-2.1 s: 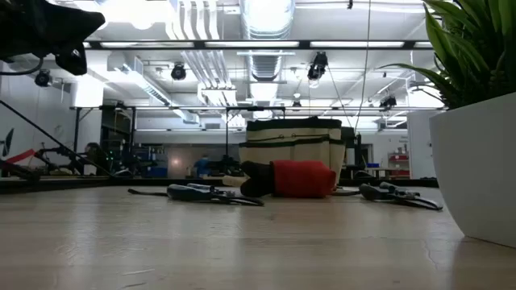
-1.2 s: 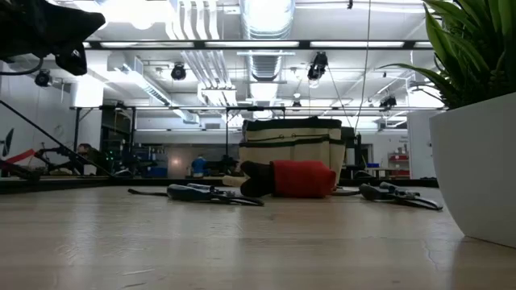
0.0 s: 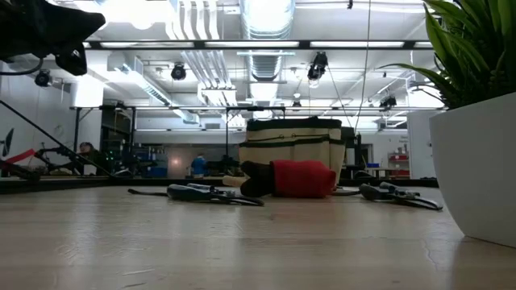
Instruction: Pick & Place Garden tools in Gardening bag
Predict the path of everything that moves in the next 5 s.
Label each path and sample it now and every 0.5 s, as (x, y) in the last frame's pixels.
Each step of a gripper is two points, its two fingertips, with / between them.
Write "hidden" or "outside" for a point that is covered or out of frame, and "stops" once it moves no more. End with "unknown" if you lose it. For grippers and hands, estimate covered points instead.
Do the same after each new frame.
red and black rolled gloves: (289, 179) (289, 179) (289, 179) (289, 179) (289, 179) (289, 179) (288, 179) (288, 178) (283, 168) (266, 131) (272, 88)
robot's right gripper: (437, 53)/(437, 53) (411, 101)/(410, 101) (379, 99)/(379, 100) (342, 108)/(344, 111) (307, 133)/(316, 130) (296, 177)/(306, 169) (294, 200)/(301, 188) (295, 195)/(300, 186) (290, 184)/(294, 176) (275, 145)/(278, 138) (284, 101)/(287, 92)

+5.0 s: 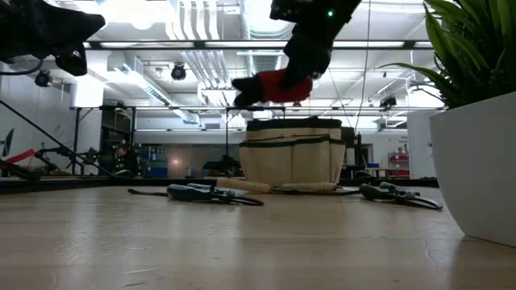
red and black rolled gloves: (272, 88) (278, 97) (283, 106) (286, 111) hidden hidden hidden hidden hidden hidden hidden
robot's right gripper: (284, 101)/(287, 92) (295, 103)/(297, 95) (294, 123)/(295, 115) (293, 125)/(295, 115) (291, 125)/(294, 113) (246, 91)/(252, 91) (200, 119)/(213, 120) (207, 149)/(216, 144) (295, 139)/(297, 136) (324, 171)/(324, 167) (325, 199)/(324, 193)

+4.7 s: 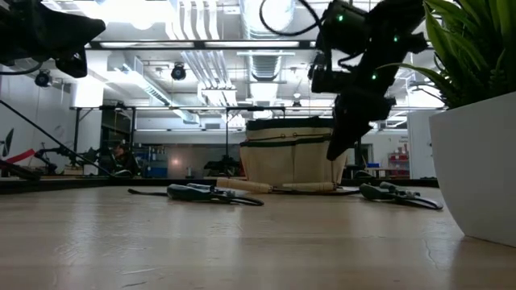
dark green pruning shears: (395, 195) (395, 195) (395, 195) (395, 195) (395, 194) (393, 194) (383, 194) (383, 194) (383, 194) (382, 193) (375, 191)
robot's right gripper: (325, 178)/(325, 174) (323, 209)/(322, 202) (323, 214)/(322, 209) (323, 213)/(323, 212) (324, 211)/(323, 210) (305, 198)/(305, 198) (280, 170)/(280, 170) (306, 185)/(305, 185) (330, 197)/(330, 199) (331, 211)/(331, 212) (327, 220)/(328, 220)

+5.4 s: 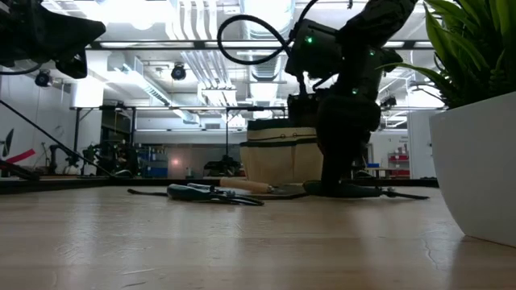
dark green pruning shears: (360, 191) (325, 153) (331, 119) (347, 87) (343, 96) (330, 103) (335, 107) (340, 113) (345, 124) (348, 129) (351, 127)
robot's right gripper: (315, 212)/(315, 212) (286, 166)/(286, 167) (309, 100)/(309, 101) (332, 79)/(332, 79) (332, 86)/(332, 86) (319, 90)/(319, 91) (321, 101)/(322, 102) (331, 104)/(332, 105) (334, 117)/(336, 118) (336, 135)/(340, 136) (339, 119)/(342, 119)

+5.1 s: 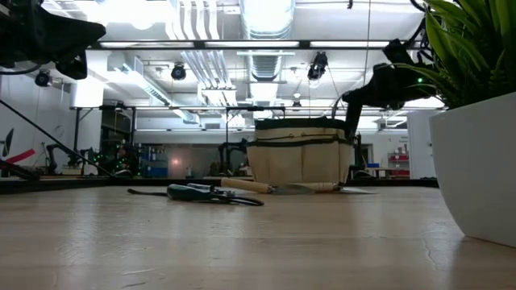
dark green pruning shears: (352, 126) (354, 120) (355, 123) (356, 133) (358, 143) stops
beige canvas gardening bag: (299, 152) (305, 152) (309, 152) (314, 153) stops
robot's right gripper: (341, 115)/(343, 115) (346, 110)/(346, 110) (344, 118)/(345, 117) (340, 135)/(341, 135) (346, 127)/(351, 127) (334, 104)/(337, 107) (309, 125)/(314, 125) (307, 145)/(309, 143) (308, 144)/(308, 144) (319, 130)/(319, 130) (314, 130)/(313, 129)

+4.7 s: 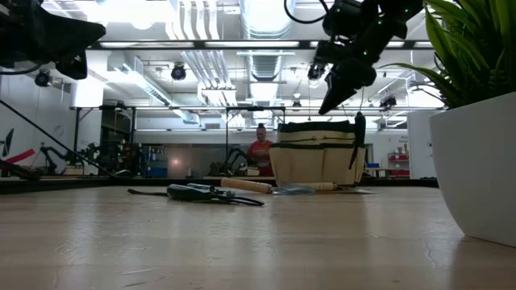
robot's right gripper: (317, 127)/(317, 127) (314, 136)/(314, 134) (311, 146)/(311, 145) (315, 147)/(315, 147) (314, 141)/(314, 141) (315, 130)/(314, 129) (277, 83)/(277, 88) (240, 83)/(241, 88) (320, 27)/(320, 27) (398, 45)/(398, 45) (414, 66)/(414, 66)

